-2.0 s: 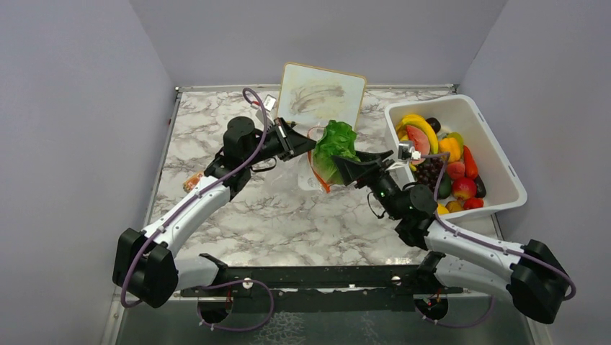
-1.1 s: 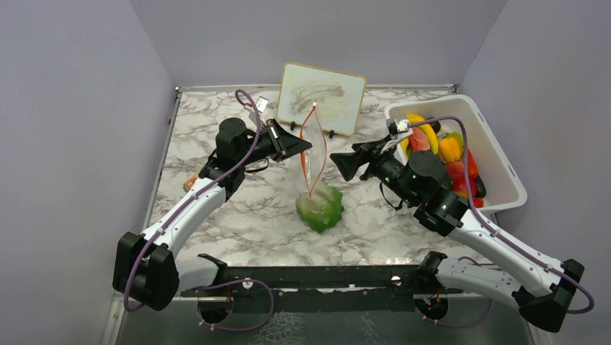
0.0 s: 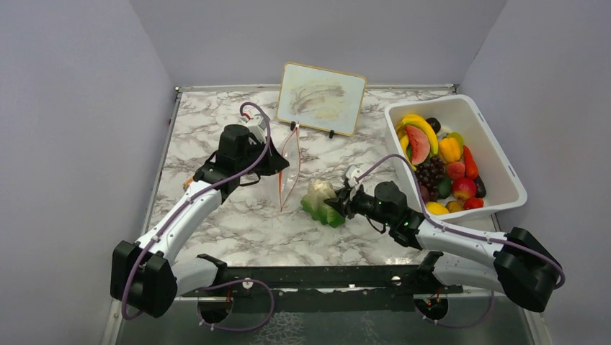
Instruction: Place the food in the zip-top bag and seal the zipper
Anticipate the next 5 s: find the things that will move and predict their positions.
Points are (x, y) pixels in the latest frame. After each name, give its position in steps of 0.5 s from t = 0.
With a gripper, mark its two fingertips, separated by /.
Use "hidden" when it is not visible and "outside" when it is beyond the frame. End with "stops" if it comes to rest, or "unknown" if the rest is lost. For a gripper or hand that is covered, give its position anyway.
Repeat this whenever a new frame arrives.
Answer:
green lettuce head: (324, 202) (313, 204) (304, 203) (306, 195) (310, 188) (315, 182) (319, 176) (320, 175) (325, 173) (326, 171) (327, 169)
clear zip-top bag with orange zipper: (284, 172) (302, 167) (318, 165) (318, 155) (319, 143) (318, 133) (317, 126) (315, 127) (312, 129) (307, 128) (303, 127)
robot's left gripper: (288, 162)/(288, 162) (302, 149)/(302, 149) (309, 156)/(309, 156) (307, 157)/(307, 157) (308, 159)/(308, 159) (311, 163)/(311, 163) (314, 165)/(314, 165) (315, 171)/(315, 171) (319, 176)/(319, 176) (322, 177)/(322, 177) (325, 176)/(325, 176)
robot's right gripper: (325, 199)/(328, 194) (332, 181)/(333, 179) (311, 192)/(312, 190) (321, 179)/(322, 179) (320, 173)/(321, 173) (324, 165)/(325, 166) (328, 165)/(329, 165) (330, 164)/(331, 164) (333, 162)/(337, 162) (330, 158)/(334, 158) (331, 156)/(337, 155)

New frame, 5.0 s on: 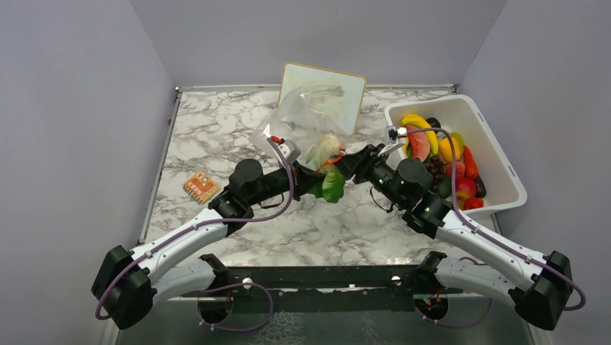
green lettuce head: (327, 169) (330, 170) (334, 172) (335, 174) (334, 170) (332, 155) (329, 168) (328, 182) (332, 183) (342, 176) (341, 176)
clear zip-top bag with orange zipper: (303, 127) (303, 130) (309, 126) (311, 125) (310, 124) (298, 123) (306, 140) (315, 160) (303, 175) (301, 173) (295, 167)
robot's left gripper: (325, 176)/(325, 176) (327, 176)/(327, 176) (329, 171)/(329, 171) (329, 170)/(329, 170) (326, 165)/(326, 165) (324, 163)/(324, 163) (321, 167)/(321, 167) (315, 165)/(315, 165) (311, 167)/(311, 167) (305, 169)/(305, 169) (301, 158)/(301, 158)
robot's right gripper: (331, 156)/(337, 156) (333, 158)/(338, 157) (332, 158)/(341, 155) (332, 160)/(339, 157) (332, 155)/(334, 154) (329, 135)/(331, 135) (321, 148)/(326, 146) (325, 162)/(335, 160) (325, 165)/(338, 163) (334, 189)/(354, 177) (338, 179)/(360, 166)

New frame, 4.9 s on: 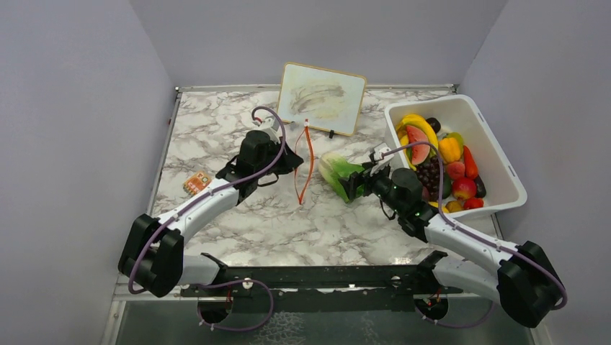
green lettuce head: (341, 176) (340, 174) (333, 173) (327, 172) (322, 172) (322, 167) (323, 163) (319, 170) (317, 174) (313, 173) (308, 165)
clear zip-top bag with orange zipper: (297, 167) (290, 166) (293, 158) (295, 151) (299, 138) (299, 135) (300, 131) (299, 135) (291, 140) (289, 142) (285, 144)
robot's left gripper: (302, 160)/(302, 160) (295, 157)/(295, 157) (291, 156)/(291, 156) (290, 146)/(290, 146) (296, 146)/(296, 146) (298, 150)/(298, 150) (304, 154)/(304, 154) (308, 159)/(308, 159) (311, 170)/(311, 170) (312, 176)/(312, 176) (318, 177)/(318, 177)
robot's right gripper: (339, 177)/(362, 164) (334, 191)/(355, 175) (345, 172)/(346, 171) (348, 164)/(348, 163) (337, 172)/(338, 172) (335, 167)/(335, 167) (329, 162)/(330, 162) (325, 177)/(325, 176) (326, 187)/(326, 185) (323, 175)/(323, 174) (316, 168)/(317, 166)

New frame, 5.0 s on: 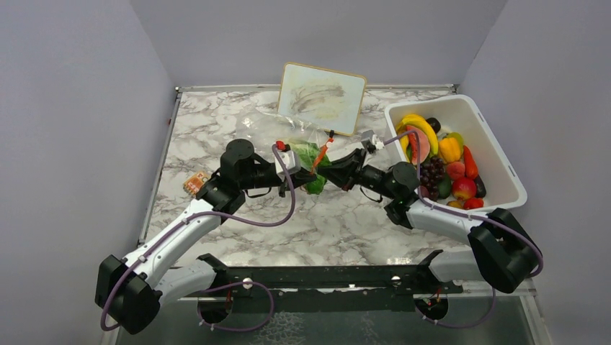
green lettuce head: (308, 165) (305, 146) (309, 136) (311, 154) (312, 171) (313, 177) (313, 175) (314, 177) (312, 180) (298, 176) (297, 181)
clear zip-top bag with orange zipper: (284, 144) (291, 134) (304, 132) (307, 153) (312, 167) (315, 173) (314, 169) (313, 169) (312, 174) (301, 174) (300, 179)
robot's left gripper: (318, 177)/(318, 177) (322, 176)/(322, 176) (327, 179)/(327, 179) (316, 152)/(316, 152) (315, 153)/(315, 153) (312, 159)/(312, 159) (285, 156)/(286, 156) (287, 159)/(299, 164) (292, 156)/(292, 156) (296, 149)/(296, 149) (298, 157)/(298, 157)
robot's right gripper: (316, 168)/(317, 166) (316, 157)/(317, 156) (322, 146)/(323, 146) (325, 145)/(336, 138) (341, 151)/(357, 147) (338, 185)/(340, 184) (342, 157)/(343, 157) (331, 157)/(332, 157) (328, 157)/(329, 157) (317, 159)/(331, 153) (338, 115)/(360, 106)

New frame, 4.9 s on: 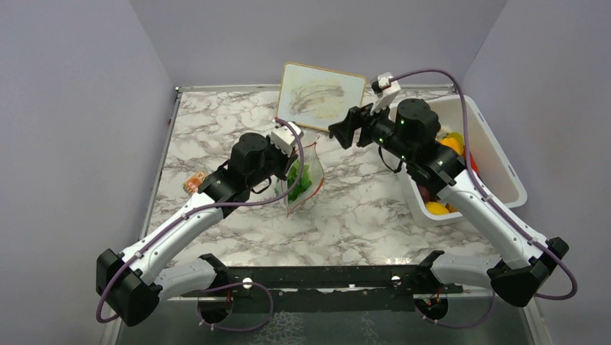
watermelon slice: hidden hidden (419, 145) (420, 147) (420, 148) (421, 148) (422, 148) (424, 146) (421, 137) (392, 126) (349, 159)
robot's right gripper: (331, 126)/(351, 117) (377, 112)/(400, 110) (408, 126)/(423, 126) (411, 141)/(430, 139) (412, 143)/(430, 141) (412, 146)/(431, 143) (416, 145)/(428, 144) (422, 143)/(427, 143) (423, 128)/(428, 128) (391, 116)/(396, 115) (346, 152)/(348, 150)

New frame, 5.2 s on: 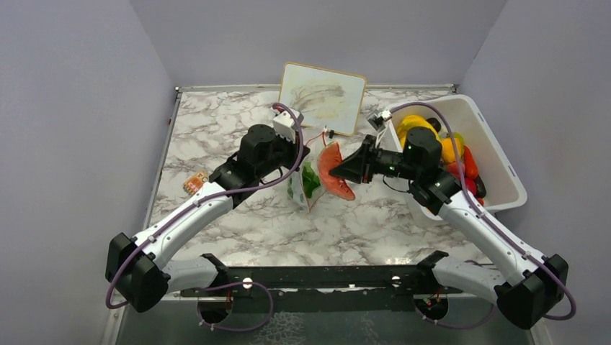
green lettuce head: (305, 182) (309, 184) (313, 186) (316, 187) (316, 186) (315, 185) (314, 185) (316, 184) stops
clear zip-top bag with orange zipper: (306, 175) (311, 177) (316, 179) (319, 180) stops
robot's right gripper: (331, 170)/(333, 168) (320, 177)/(322, 176) (320, 172)/(324, 172) (318, 160)/(327, 160) (329, 183)/(337, 172) (323, 188)/(328, 175) (321, 185)/(325, 174) (321, 184)/(325, 174) (319, 164)/(321, 161) (318, 167)/(322, 163) (327, 156)/(336, 150)

